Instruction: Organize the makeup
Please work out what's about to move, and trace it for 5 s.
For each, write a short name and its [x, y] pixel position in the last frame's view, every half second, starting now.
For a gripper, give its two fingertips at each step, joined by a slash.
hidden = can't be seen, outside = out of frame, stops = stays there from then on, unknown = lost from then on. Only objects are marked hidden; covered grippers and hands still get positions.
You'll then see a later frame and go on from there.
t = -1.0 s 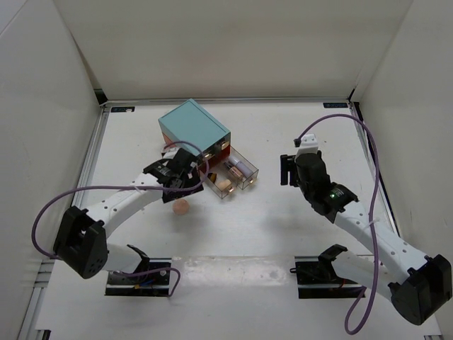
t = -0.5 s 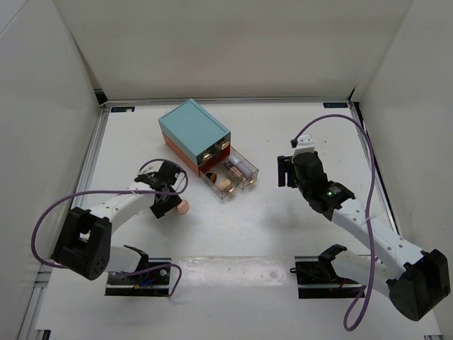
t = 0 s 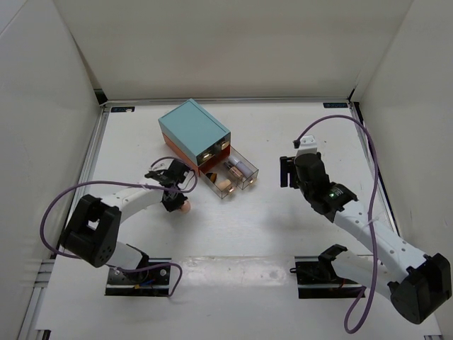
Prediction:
peach makeup sponge: [183, 206] hidden hidden [214, 171] [214, 171] [214, 171] [214, 171] [214, 171] [214, 171] [214, 171] hidden
clear drawer with makeup tubes: [240, 168] [240, 168] [240, 168] [240, 168] [240, 168] [240, 168] [229, 158] [221, 150] [217, 147] stops
clear drawer with sponges: [219, 181] [219, 181] [219, 181] [219, 181] [219, 181] [219, 181] [219, 181] [219, 181] [219, 181] [219, 181] [205, 166]
robot's left gripper: [178, 207]/[178, 207] [203, 178]/[203, 178] [210, 167]/[217, 165] [197, 161]/[219, 154] [172, 145]/[188, 135] [179, 143]/[190, 137] stops
robot's right gripper: [284, 172]/[304, 170] [287, 174]/[308, 172] [288, 174]/[309, 172] [285, 175]/[306, 173] [273, 182]/[290, 178] [260, 188]/[266, 186] [241, 172]/[247, 169] [224, 156]/[232, 153] [235, 161]/[245, 158] [237, 198]/[246, 192] [218, 175]/[225, 171]

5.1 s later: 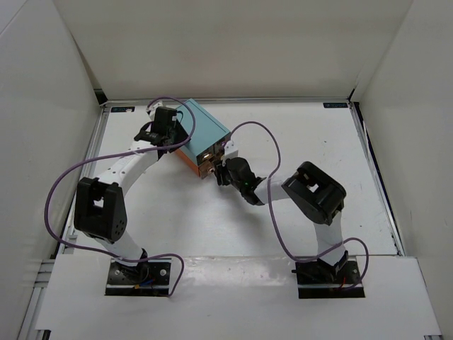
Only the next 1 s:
robot's left gripper: [180, 144]/[189, 139] [181, 146]/[190, 140] [152, 137]/[174, 125]
robot's right gripper: [215, 172]/[223, 168] [216, 169]/[228, 166] [250, 160]/[273, 159]

